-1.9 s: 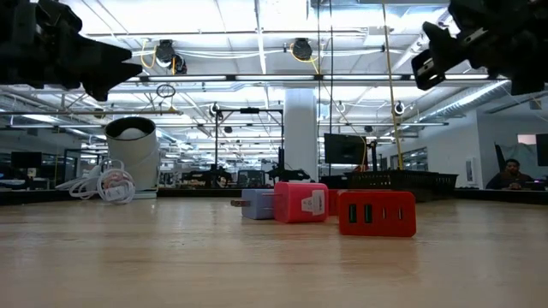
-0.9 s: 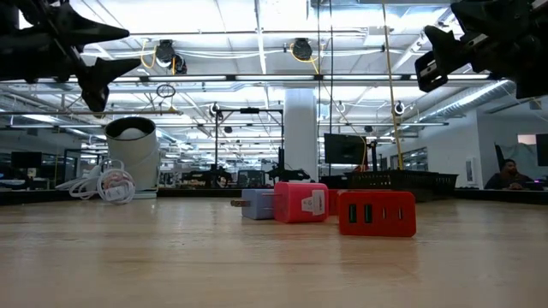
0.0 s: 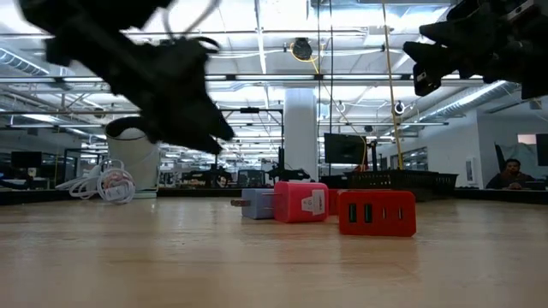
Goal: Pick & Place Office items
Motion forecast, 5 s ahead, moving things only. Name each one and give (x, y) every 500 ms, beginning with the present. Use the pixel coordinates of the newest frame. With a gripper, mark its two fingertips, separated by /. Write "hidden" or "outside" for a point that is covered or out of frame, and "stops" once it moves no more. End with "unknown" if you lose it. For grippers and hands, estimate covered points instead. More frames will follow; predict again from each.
lavender wall charger: (261, 204) (262, 203) (251, 203) (247, 202) (249, 201) (249, 200) (259, 155) (278, 107) (285, 94) stops
pink wall charger: (301, 202) (305, 202) (286, 200) (264, 201) (294, 203) (306, 204) stops
robot's left gripper: (223, 148)/(233, 134) (280, 194)/(294, 192) (254, 173)/(265, 170) (241, 182)/(257, 180) (238, 205)/(252, 211) (240, 213)/(246, 219) (248, 148)/(254, 150) (278, 100)/(282, 112) (285, 89)/(290, 101) (283, 91)/(287, 104) (282, 92)/(286, 105)
robot's right gripper: (421, 34)/(406, 48) (411, 43)/(399, 56) (411, 46)/(399, 59) (411, 52)/(399, 63) (411, 54)/(399, 66) (411, 54)/(399, 66) (399, 70)/(390, 81) (371, 107)/(369, 117) (330, 93)/(329, 109) (290, 76)/(290, 104) (282, 84)/(283, 105)

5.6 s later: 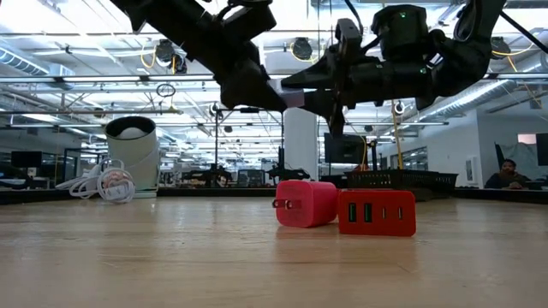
lavender wall charger: (283, 93) (289, 81) (325, 64) (354, 59) (380, 64) (390, 107) (400, 144) (404, 154) (408, 163) hidden hidden
robot's left gripper: (281, 92)/(287, 106) (260, 74)/(264, 76) (209, 64)/(204, 50) (164, 66)/(154, 47) (150, 73)/(139, 55) (150, 77)/(139, 57) stops
robot's right gripper: (282, 88)/(282, 100) (288, 78)/(286, 90) (323, 61)/(320, 72) (365, 57)/(361, 68) (381, 57)/(376, 67) (382, 114)/(383, 119) (401, 142)/(406, 142) (407, 154)/(413, 152) (408, 166)/(414, 163) (401, 161)/(411, 157) (370, 120)/(376, 127)

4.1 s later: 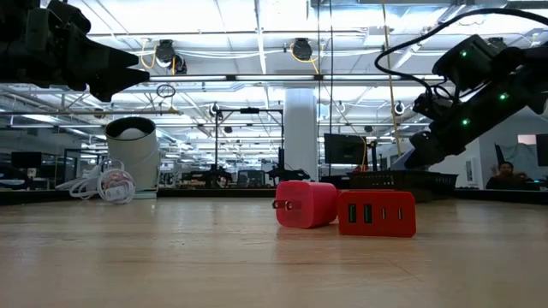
robot's left gripper: (150, 75)/(139, 61) (150, 75)/(139, 60) (150, 75)/(139, 60) (149, 50)/(136, 28) (148, 45)/(134, 18) (150, 58)/(144, 31) stops
robot's right gripper: (408, 167)/(415, 164) (396, 154)/(408, 151) (368, 107)/(369, 118) (432, 28)/(401, 57) (399, 61)/(378, 79) (376, 75)/(367, 88) (387, 62)/(374, 81) (382, 50)/(362, 73) (358, 181)/(337, 184) (355, 178)/(343, 168) (371, 215)/(361, 200)

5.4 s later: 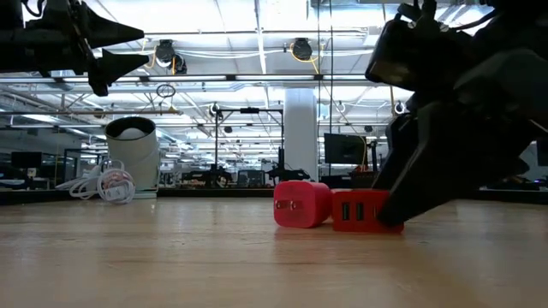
red multiport USB charger: (367, 210) (362, 146) (376, 86) (379, 134) (389, 156) (394, 173) (392, 181) stops
robot's right gripper: (372, 231)/(363, 218) (366, 169)/(351, 163) (381, 95)/(377, 99) (382, 138)/(390, 136) (398, 174)/(407, 169) (396, 175)/(407, 170) (359, 128)/(367, 141) (355, 92)/(354, 112) (366, 65)/(354, 93) (342, 94)/(328, 119) (303, 178)/(297, 177)

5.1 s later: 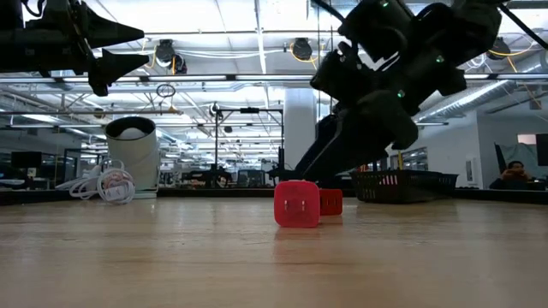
red multiport USB charger: (313, 202) (309, 202) (298, 201) (332, 202) (324, 201) (319, 201) (322, 201) (320, 201) (315, 200) (316, 200) (324, 190)
robot's right gripper: (301, 185)/(294, 179) (313, 204)/(297, 198) (304, 212)/(294, 204) (327, 173)/(315, 161) (329, 221)/(312, 206) (328, 202)/(310, 190) (327, 201)/(311, 192) (327, 205)/(318, 196) (322, 201)/(319, 196) (309, 197)/(315, 193) (308, 218)/(315, 212)

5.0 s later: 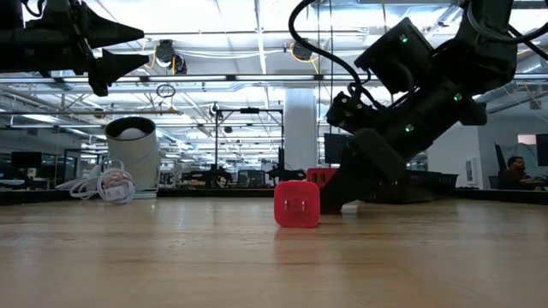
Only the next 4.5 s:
red multiport USB charger: (324, 190) (322, 187) (326, 152) (349, 121) (377, 141) (382, 158) (381, 176) stops
robot's right gripper: (308, 218)/(315, 212) (306, 212)/(311, 208) (300, 173)/(304, 173) (341, 122)/(351, 117) (376, 162)/(386, 153) (379, 171)/(389, 162) (375, 168)/(388, 160) (340, 123)/(349, 137) (348, 71)/(335, 102) (299, 167)/(293, 172)

